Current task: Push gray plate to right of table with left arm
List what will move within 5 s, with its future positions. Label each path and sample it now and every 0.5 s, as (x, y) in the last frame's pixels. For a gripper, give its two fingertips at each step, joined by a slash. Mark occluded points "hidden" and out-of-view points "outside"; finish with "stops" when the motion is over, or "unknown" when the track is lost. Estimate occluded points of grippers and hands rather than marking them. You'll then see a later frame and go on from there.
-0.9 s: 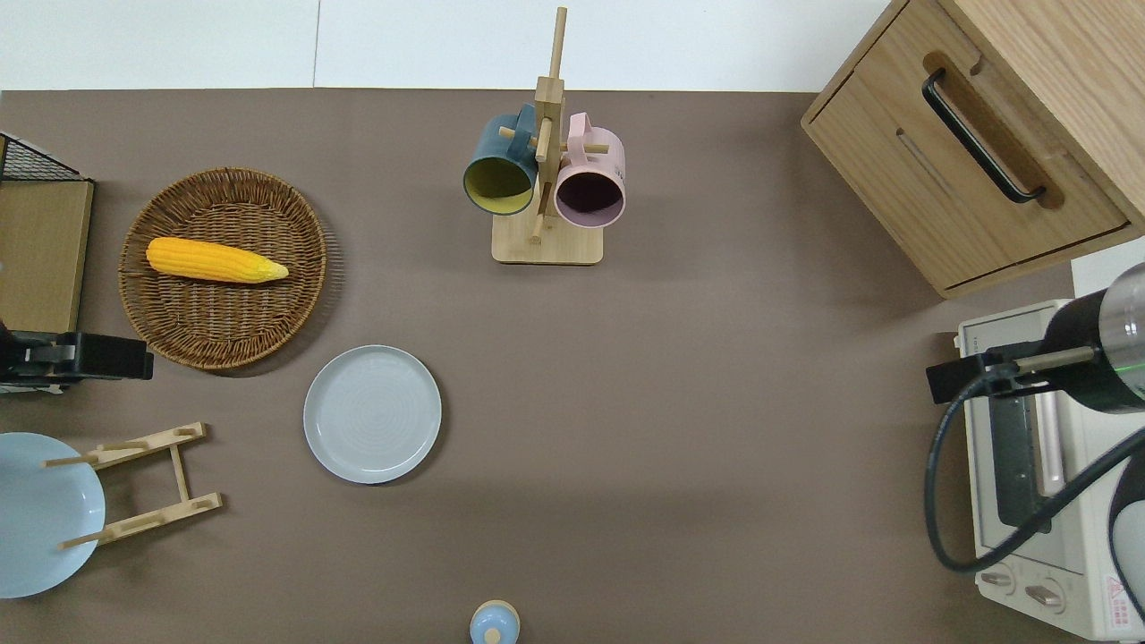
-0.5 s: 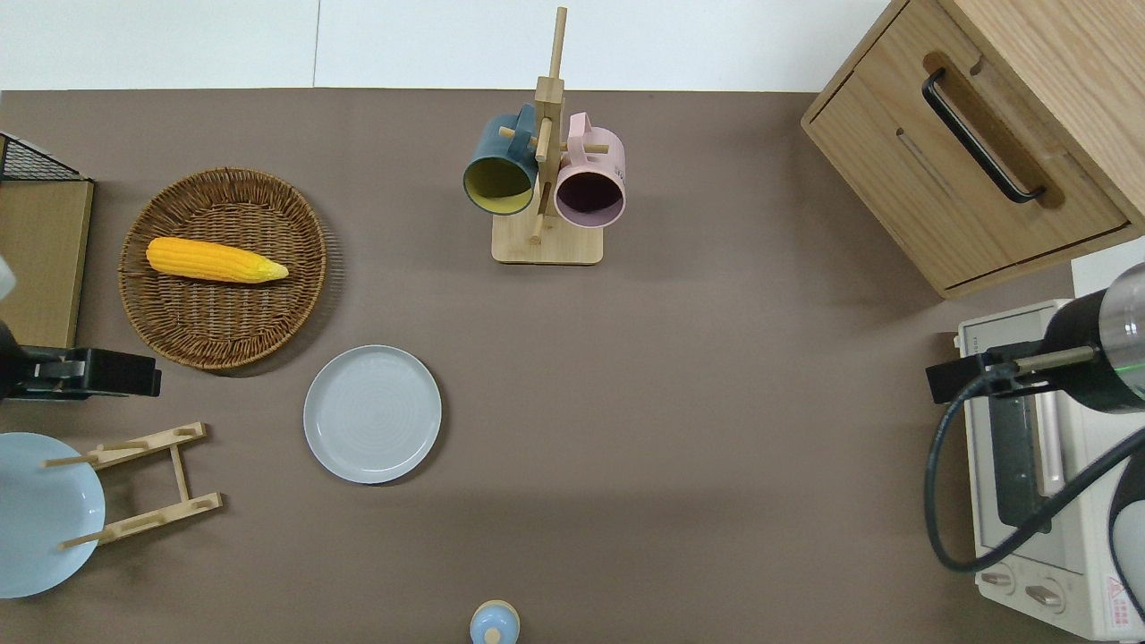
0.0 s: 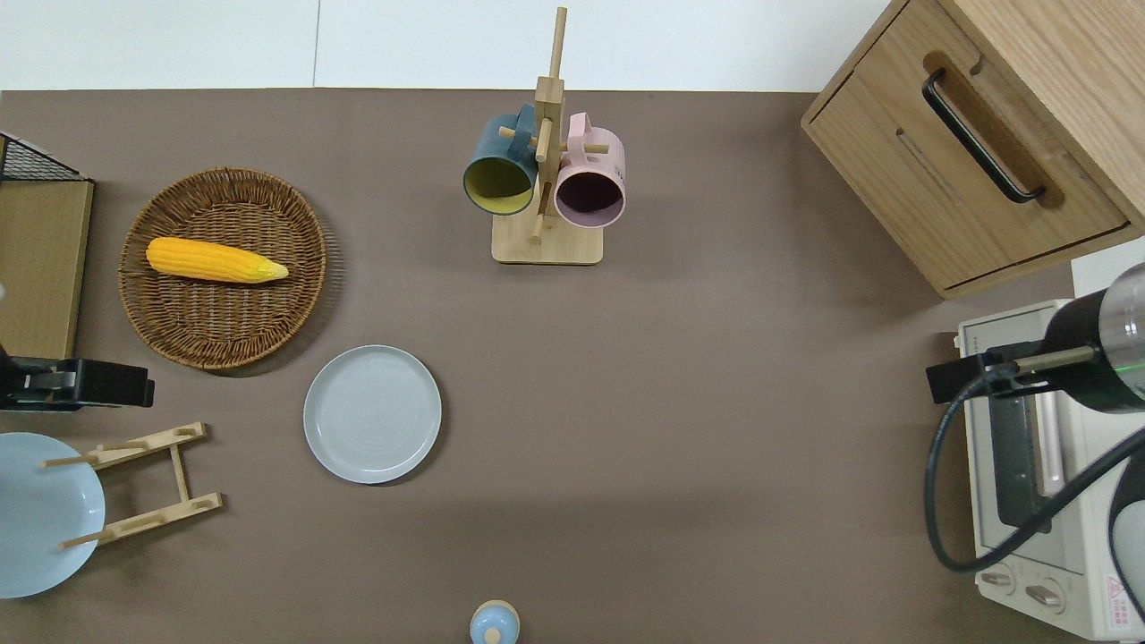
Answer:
gray plate: (372, 413) (372, 413) (372, 413) (372, 413) (372, 413) (372, 413) (374, 413) (377, 413) (410, 417) (478, 417) (555, 420)
robot's left gripper: (149, 396)/(40, 399) (160, 412)/(53, 415) (207, 408)/(114, 413) (272, 402)/(198, 412) (315, 413)/(251, 423) (325, 421)/(274, 430) (325, 428)/(299, 433) (316, 429)/(314, 429) (347, 430)/(346, 430) (415, 433)/(414, 433) (493, 442)/(492, 442)

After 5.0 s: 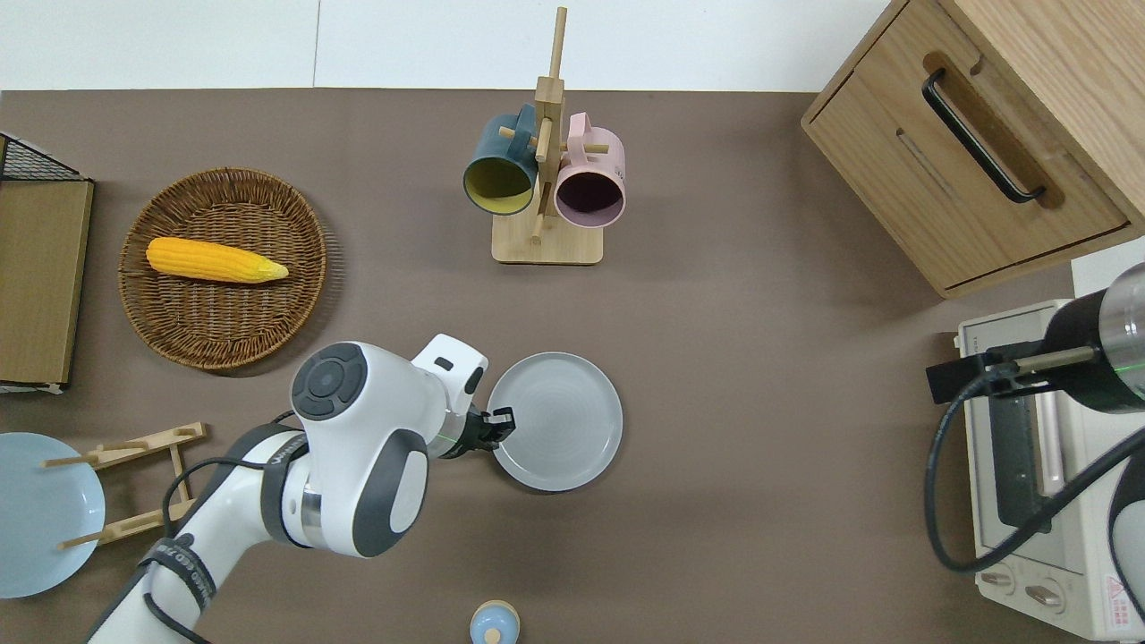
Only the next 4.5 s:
gray plate: (555, 420) (617, 424) (652, 427) (674, 432) stops
robot's left gripper: (493, 442)/(492, 442) (559, 450)/(558, 451) (591, 455)/(590, 455) (619, 460)/(617, 461) (639, 449)/(610, 460) (578, 412)/(514, 426) (420, 401)/(344, 409) (264, 393)/(171, 411) (179, 410)/(72, 436) (173, 408)/(66, 435)

